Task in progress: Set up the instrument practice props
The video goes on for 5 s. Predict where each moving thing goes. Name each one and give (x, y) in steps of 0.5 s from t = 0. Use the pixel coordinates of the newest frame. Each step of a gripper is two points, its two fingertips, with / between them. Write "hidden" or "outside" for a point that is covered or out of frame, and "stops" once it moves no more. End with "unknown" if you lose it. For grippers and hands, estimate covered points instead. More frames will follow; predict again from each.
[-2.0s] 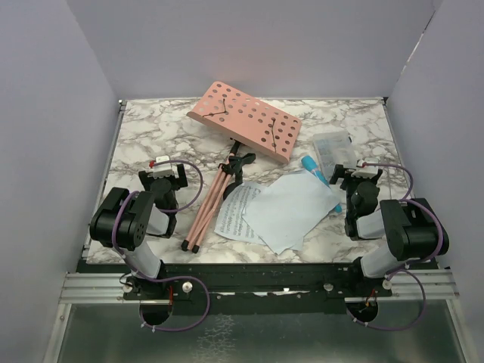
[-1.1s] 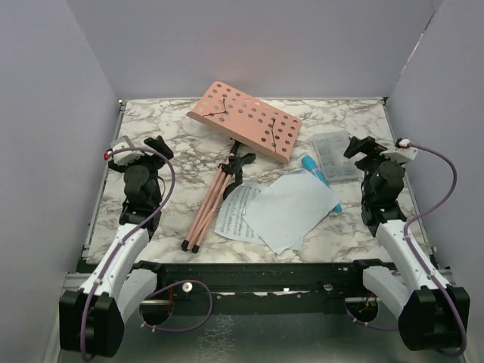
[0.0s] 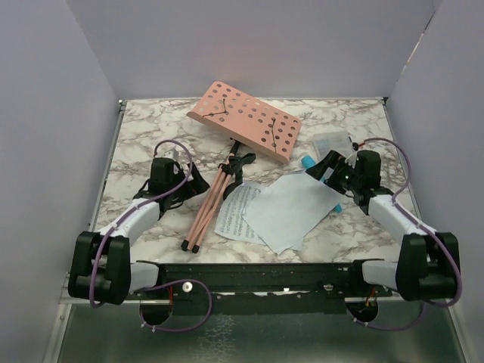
pink perforated music stand: (237, 141) (237, 141) (237, 141) (237, 141) (237, 141) (237, 141) (236, 140) (234, 138) (234, 138) (230, 136) (223, 129)
robot's left gripper: (188, 193)/(208, 185) (193, 199)/(212, 191) (195, 200)/(213, 193) (201, 202)/(217, 195) (192, 203)/(210, 196) (194, 208)/(211, 202) (194, 209)/(211, 203) (194, 208)/(211, 203) (194, 208)/(210, 204) (191, 196)/(212, 191) (190, 194)/(212, 189)
robot's right gripper: (307, 171)/(323, 181) (290, 150)/(299, 163) (287, 141)/(296, 155) (280, 136)/(286, 148) (284, 149)/(297, 161) (279, 146)/(289, 157) (277, 152)/(279, 157) (273, 144)/(274, 148) (268, 143)/(269, 145) (262, 137)/(262, 137) (249, 128)/(250, 128)

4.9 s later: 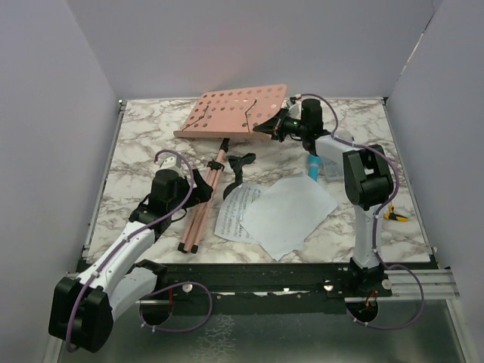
pink perforated music stand: (226, 133) (209, 114) (204, 107) (203, 106) (200, 92) (186, 75) (197, 79) (171, 101) (171, 102) (170, 95) (173, 90)
robot's left gripper: (190, 194)/(212, 188) (189, 196)/(210, 190) (187, 194)/(205, 189) (191, 193)/(205, 190) (193, 188)/(207, 186) (193, 170)/(207, 171) (198, 163)/(211, 167) (195, 161)/(209, 166) (196, 161)/(209, 165) (197, 160)/(210, 165) (202, 160)/(214, 165)
robot's right gripper: (252, 130)/(253, 131) (237, 119)/(237, 120) (233, 118)/(234, 119) (232, 119)/(233, 119) (232, 114)/(232, 114) (235, 122)/(235, 121) (244, 131)/(244, 130) (232, 152)/(232, 152) (233, 152)/(233, 150) (232, 156)/(235, 149) (231, 149)/(234, 140)

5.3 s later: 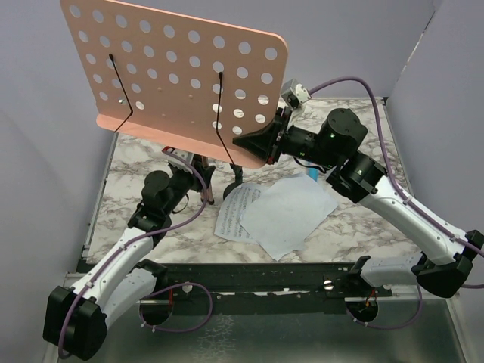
pink perforated music stand: (178, 88) (186, 86) (189, 89) (187, 93) (183, 96) (179, 100) (173, 102) (176, 92) (177, 95) (177, 99) (179, 100)
robot's left gripper: (202, 160)/(215, 165) (193, 154)/(218, 164) (181, 169)/(206, 177) (187, 176)/(208, 184) (190, 168)/(204, 176) (202, 171)/(203, 172) (199, 173)/(200, 174) (199, 172)/(200, 173) (198, 173)/(200, 174) (197, 180)/(198, 180) (198, 180)/(199, 181)
robot's right gripper: (233, 140)/(234, 139) (236, 137)/(237, 137) (241, 140)/(241, 139) (241, 142)/(242, 141) (240, 146)/(241, 145) (240, 146)/(240, 145) (236, 145)/(237, 145) (236, 139)/(236, 138) (240, 136)/(241, 135) (238, 143)/(239, 142) (239, 146)/(246, 133)

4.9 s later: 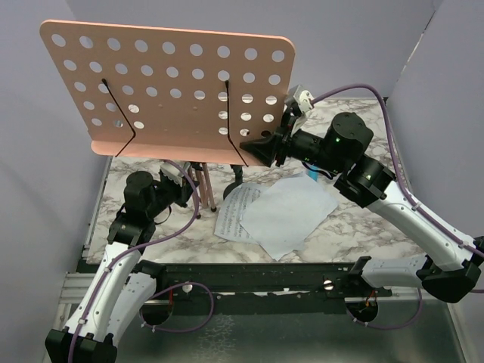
pink perforated music stand: (178, 100) (182, 101) (186, 104) (189, 108) (184, 105) (180, 102) (180, 102) (175, 104) (157, 100) (167, 106) (172, 110)
robot's right gripper: (239, 145)/(246, 134) (244, 156)/(263, 131) (260, 159)/(282, 139) (264, 171)/(283, 148) (262, 174)/(277, 146) (262, 170)/(278, 145) (259, 184)/(275, 160) (240, 204)/(249, 177) (219, 190)/(222, 163) (226, 191)/(230, 167) (241, 188)/(245, 163)

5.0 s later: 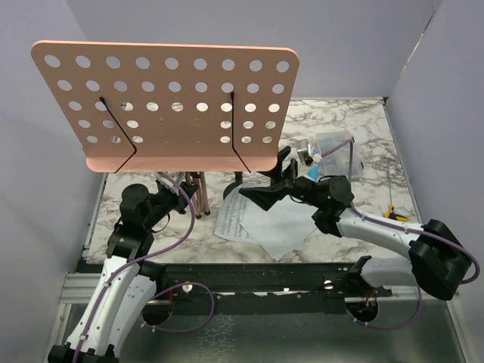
pink perforated music stand: (172, 110) (176, 113) (180, 116) (180, 116) (176, 112) (171, 106) (171, 103) (170, 93) (169, 79) (192, 69) (224, 53)
robot's left gripper: (197, 184)/(198, 185) (198, 185)/(199, 186) (199, 186)/(200, 187) (199, 186)/(200, 187) (199, 186)/(200, 187) (200, 188)/(201, 188) (196, 185)/(197, 186) (189, 179)/(190, 179) (185, 158)/(186, 159) (196, 148)/(198, 149) (215, 135)/(217, 136)
robot's right gripper: (241, 188)/(245, 163) (230, 175)/(227, 154) (216, 164)/(208, 145) (203, 167)/(193, 148) (190, 164)/(185, 155) (185, 157)/(184, 155) (183, 153)/(182, 150) (180, 144)/(180, 140) (178, 125)/(177, 121) (194, 112)/(195, 108) (217, 95)/(219, 92)

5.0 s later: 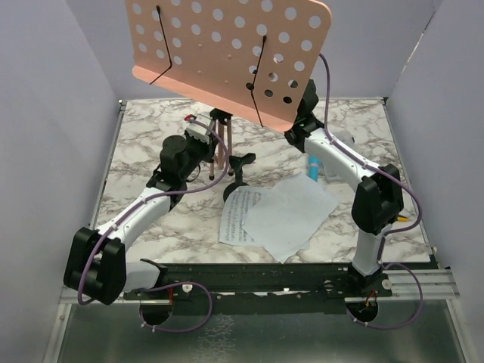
pink perforated music stand: (224, 53) (232, 48) (231, 44) (227, 42) (222, 39) (214, 36) (228, 58) (233, 68) (221, 67) (180, 48) (185, 50)
robot's left gripper: (215, 135)/(216, 136) (220, 131)/(221, 132) (219, 133)/(220, 133) (216, 135)/(218, 136) (216, 135)/(218, 136) (213, 137)/(215, 137) (220, 148)/(221, 148) (227, 154)/(229, 154) (217, 151)/(219, 151) (208, 149)/(210, 149) (212, 150)/(213, 150)
robot's right gripper: (217, 95)/(218, 92) (226, 90)/(227, 87) (226, 86)/(227, 84) (225, 85)/(226, 82) (223, 84)/(224, 81) (218, 84)/(220, 81) (227, 102)/(228, 99) (238, 112)/(239, 109) (247, 97)/(251, 82) (243, 101)/(249, 79) (237, 113)/(241, 92)

